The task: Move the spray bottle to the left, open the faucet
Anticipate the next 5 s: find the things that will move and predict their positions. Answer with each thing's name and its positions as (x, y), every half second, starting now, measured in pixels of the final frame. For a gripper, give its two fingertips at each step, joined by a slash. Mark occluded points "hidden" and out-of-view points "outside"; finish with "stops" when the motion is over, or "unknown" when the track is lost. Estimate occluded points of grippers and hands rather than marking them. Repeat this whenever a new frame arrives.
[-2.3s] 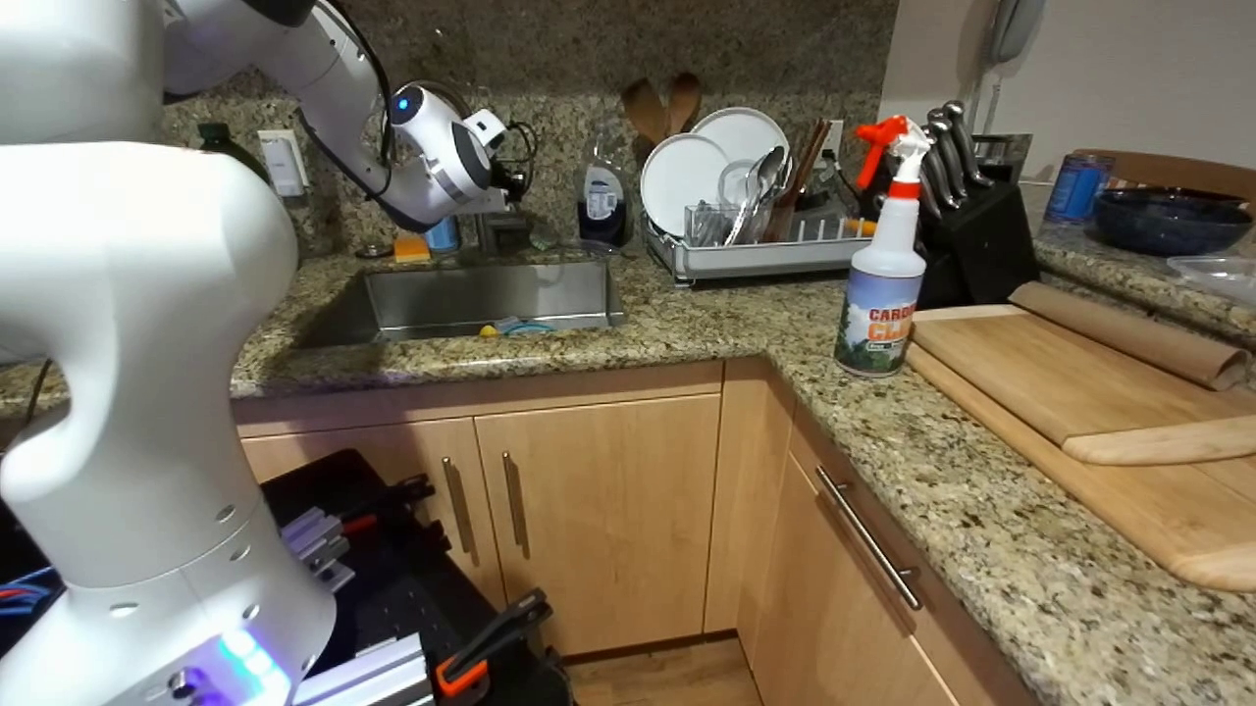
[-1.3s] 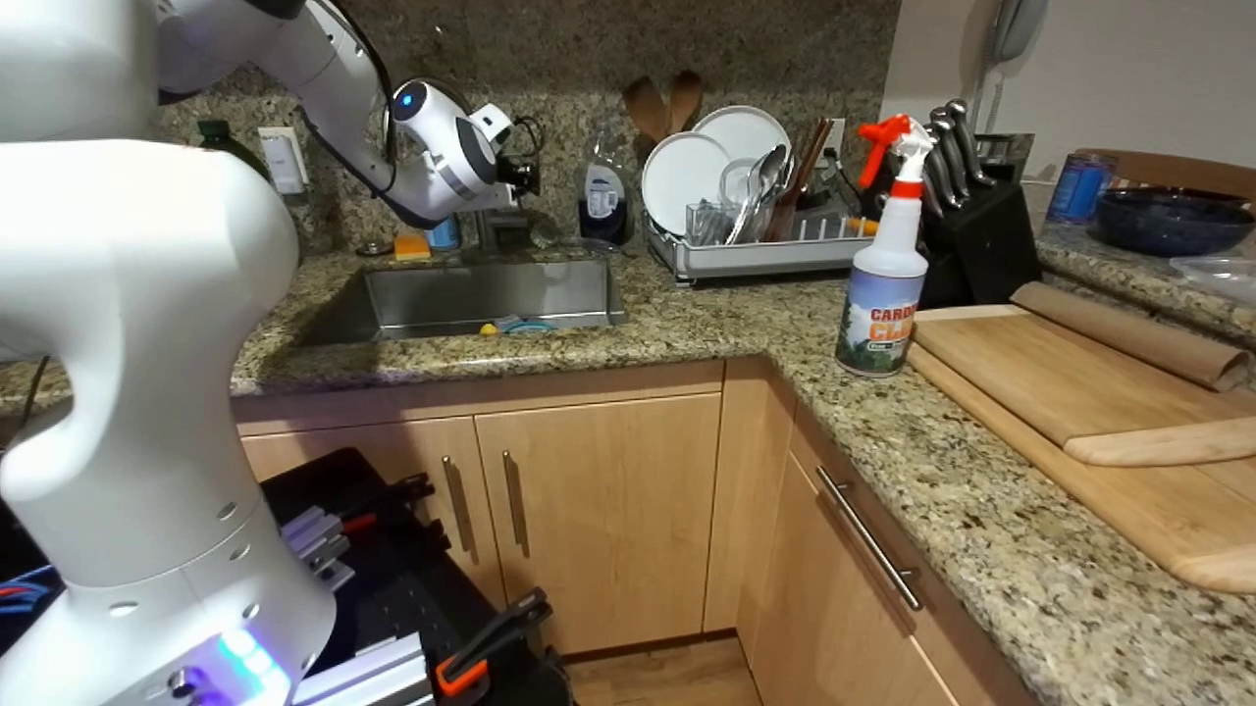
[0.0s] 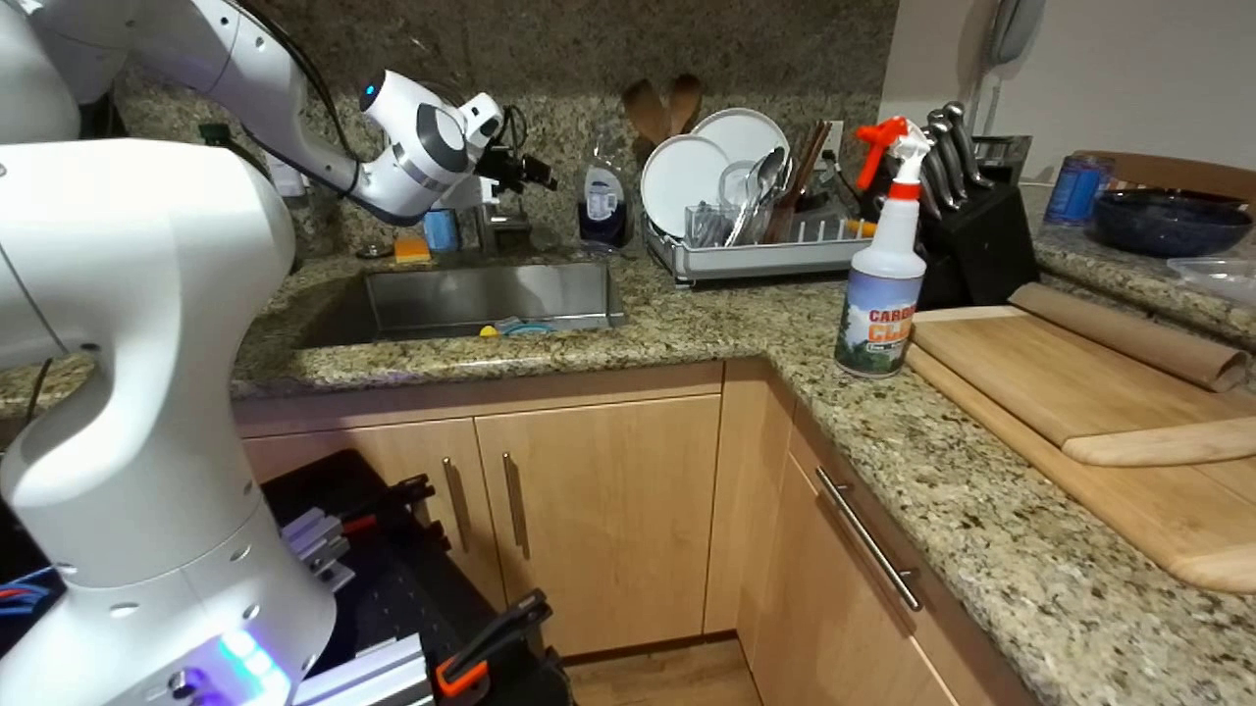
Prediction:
gripper: (551, 182)/(520, 187) (541, 181)/(508, 174) (534, 179)/(500, 169) (512, 173)/(479, 158) (503, 134)/(474, 106) (486, 209)/(466, 179) (468, 232)/(456, 203) (488, 218)/(483, 204) (542, 218)/(522, 215) (523, 207)/(496, 197) (505, 210)/(476, 195)

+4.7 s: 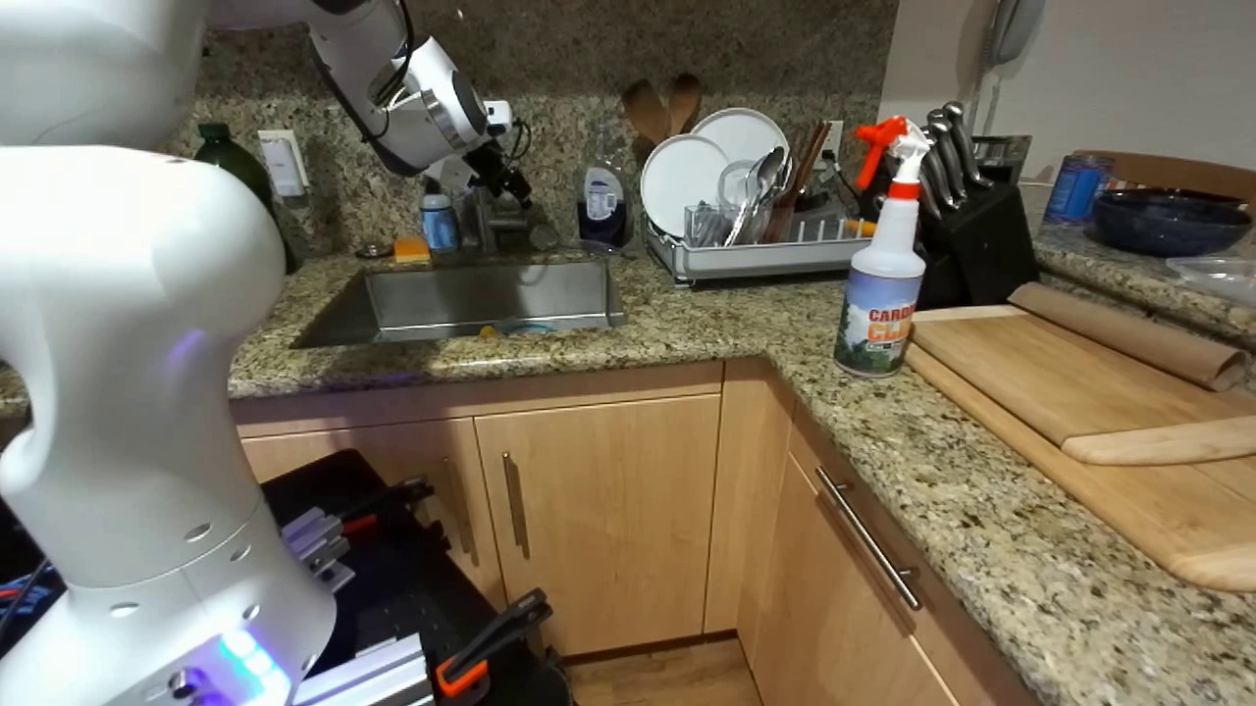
gripper: (527, 204)/(499, 194) (501, 223)/(475, 206) (534, 231)/(510, 227) (566, 209)/(538, 224) (559, 207)/(528, 213) (549, 211)/(516, 213) (542, 216)/(508, 211) (565, 226)/(530, 226) (562, 213)/(526, 210) (552, 216)/(518, 209) (552, 209)/(519, 200)

